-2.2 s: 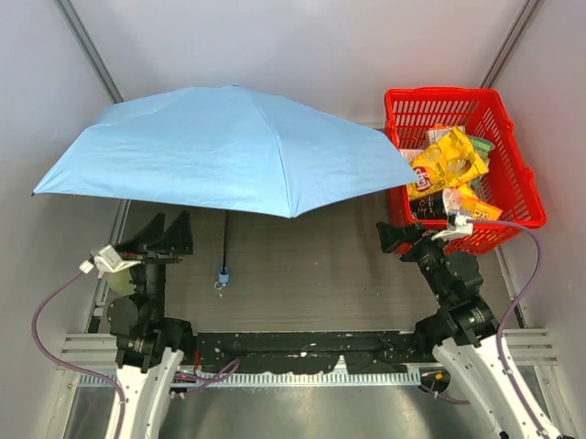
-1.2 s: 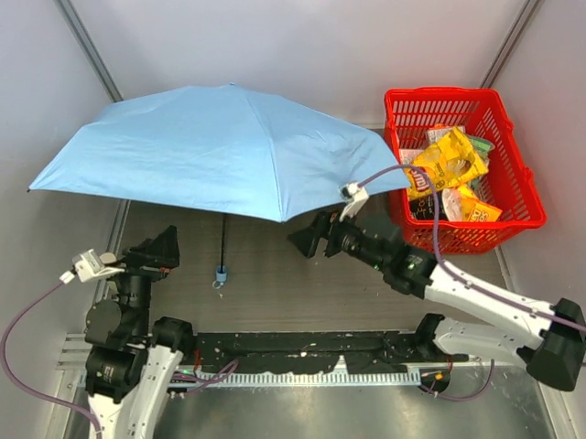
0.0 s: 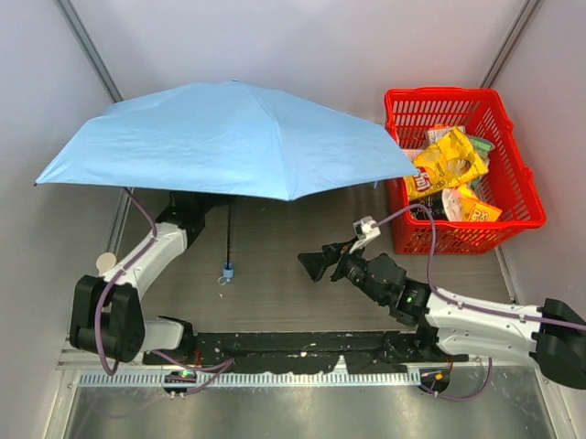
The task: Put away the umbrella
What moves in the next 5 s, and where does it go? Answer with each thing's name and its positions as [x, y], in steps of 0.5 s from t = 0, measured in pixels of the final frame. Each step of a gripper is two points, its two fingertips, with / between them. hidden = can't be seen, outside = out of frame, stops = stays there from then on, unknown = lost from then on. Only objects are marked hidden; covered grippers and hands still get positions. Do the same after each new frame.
light blue umbrella: [230, 145] [229, 119] [216, 91] [224, 89] [243, 88] [261, 87] [254, 89] [245, 91] [244, 91] [242, 91] [241, 103]
robot's left gripper: [237, 185]/[247, 183] [248, 166]/[249, 166] [254, 150]/[255, 150] [255, 171]/[259, 170] [242, 152]/[247, 140] [256, 102]/[251, 93] [247, 83]/[247, 78] [241, 99]/[243, 87] [247, 97]/[249, 87] [244, 92]/[244, 85] [248, 95]/[248, 94]
robot's right gripper: [300, 255]/[322, 246] [272, 244]/[297, 234] [239, 217]/[259, 211] [238, 232]/[239, 231] [248, 235]/[249, 234] [251, 233]/[251, 233] [249, 236]/[249, 236] [247, 238]/[248, 238] [246, 239]/[247, 239] [247, 240]/[248, 239] [254, 236]/[255, 236]

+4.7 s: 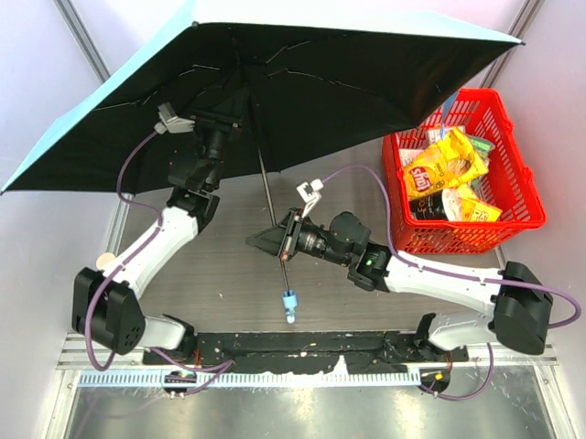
light blue umbrella: [242, 92] [240, 111] [207, 83] [260, 134] [272, 140] [307, 130] [316, 147] [316, 172] [312, 198] stops
robot's left gripper: [244, 91]/[244, 86] [235, 100]/[235, 99] [227, 112]/[227, 111] [260, 161]/[261, 160] [258, 185]/[268, 177] [271, 182]/[280, 172] [269, 234]/[273, 236] [228, 228]/[230, 254] [235, 171]/[258, 166] [214, 199]/[232, 208] [247, 183]/[265, 184]
robot's right gripper: [247, 241]/[248, 240] [253, 237]/[254, 236] [237, 229]/[239, 228] [241, 190]/[242, 190] [252, 187]/[253, 187] [265, 163]/[266, 163] [278, 172]/[279, 172] [294, 188]/[294, 187] [282, 232]/[282, 230] [277, 231]/[276, 229] [273, 234]/[273, 232]

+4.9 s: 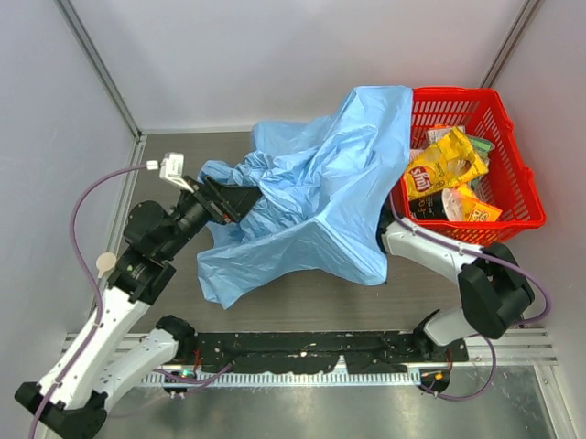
light blue umbrella: [311, 197] [298, 201] [275, 206] [279, 212] [295, 191] [300, 182] [299, 179] [291, 182] [299, 181] [315, 179] [318, 180]
robot's left gripper: [244, 186]/[262, 187] [254, 176]/[254, 176] [237, 176]/[237, 176] [243, 175]/[243, 174] [184, 204]/[199, 207] [220, 231]/[240, 229] [248, 196]/[248, 196] [248, 183]/[256, 184] [189, 217]/[211, 211] [221, 187]/[242, 179] [269, 181]/[278, 189]
robot's right gripper: [274, 233]/[273, 231] [272, 236]/[272, 234] [280, 252]/[285, 233] [268, 241]/[268, 240] [289, 225]/[290, 223] [289, 211]/[290, 210] [282, 224]/[282, 223] [268, 233]/[268, 232] [293, 222]/[293, 220] [298, 229]/[297, 228] [293, 236]/[292, 235]

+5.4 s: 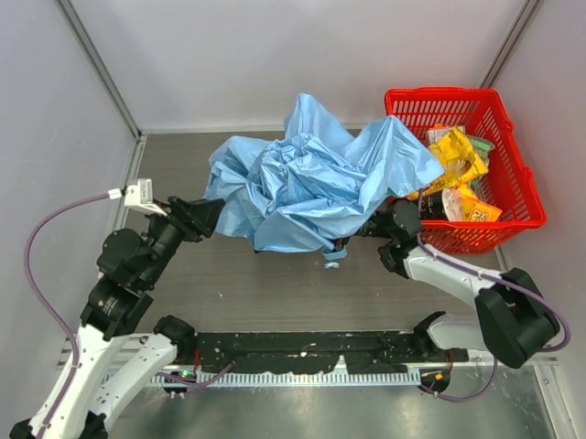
light blue umbrella: [316, 180] [314, 186] [307, 192] [302, 203] [300, 194] [300, 190] [289, 188] [278, 185] [258, 190] [262, 206] [265, 218]
robot's left gripper: [210, 198]/[225, 198] [216, 178]/[219, 176] [282, 173]/[285, 172] [193, 195]/[219, 195] [246, 189]/[267, 196] [267, 171]/[288, 174] [279, 168]/[281, 169] [259, 175]/[261, 176] [245, 187]/[249, 190] [262, 209]/[266, 213] [260, 212]/[263, 216]
robot's right gripper: [297, 231]/[297, 228] [295, 239]/[295, 236] [283, 230]/[283, 227] [296, 231]/[297, 229] [292, 227]/[293, 225] [285, 228]/[285, 226] [285, 225]/[286, 223] [301, 259]/[313, 246] [337, 238]/[351, 225] [288, 220]/[288, 220] [336, 222]/[354, 211]

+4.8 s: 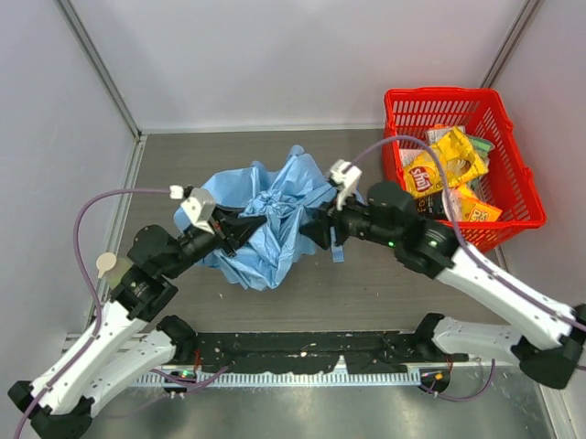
light blue umbrella: [264, 218] [269, 219] [267, 230] [279, 228] [274, 229] [268, 231] [266, 233] [275, 238] [281, 241] [281, 246] [284, 248]
robot's left gripper: [263, 212]/[266, 216] [261, 214]/[264, 217] [270, 220]/[272, 224] [267, 224]/[270, 228] [277, 207]/[280, 211] [255, 194]/[258, 195] [252, 198]/[255, 198] [267, 201]/[270, 201] [284, 208]/[285, 210] [292, 218]/[291, 221] [287, 219]/[286, 222]
robot's right gripper: [301, 228]/[312, 216] [346, 199]/[355, 196] [291, 224]/[299, 215] [358, 180]/[373, 175] [277, 193]/[286, 185] [341, 155]/[367, 149] [309, 222]/[326, 202] [280, 232]/[293, 209] [269, 239]/[281, 215] [266, 248]/[268, 223] [267, 244]/[266, 236]

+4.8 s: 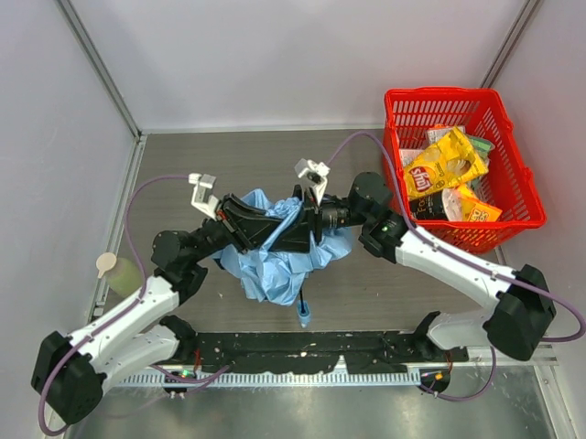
light blue umbrella: [282, 249] [288, 247] [314, 220] [323, 214] [329, 219] [336, 218] [337, 216] [339, 212] [337, 196] [334, 180] [348, 107]
robot's left gripper: [289, 221]/[289, 224] [271, 211]/[277, 229] [254, 196]/[275, 202] [280, 215]/[280, 215] [269, 228]/[269, 228] [253, 227]/[273, 246] [277, 228]/[277, 228] [255, 211]/[277, 224] [265, 197]/[266, 197] [209, 195]/[229, 195] [200, 210]/[221, 210]
robot's right gripper: [266, 248]/[264, 236] [274, 238]/[275, 229] [303, 194]/[311, 190] [299, 199]/[308, 195] [313, 221]/[315, 216] [324, 205]/[326, 200] [322, 207]/[324, 202] [324, 205]/[327, 199] [320, 209]/[324, 203] [316, 177]/[323, 172] [307, 107]/[316, 98]

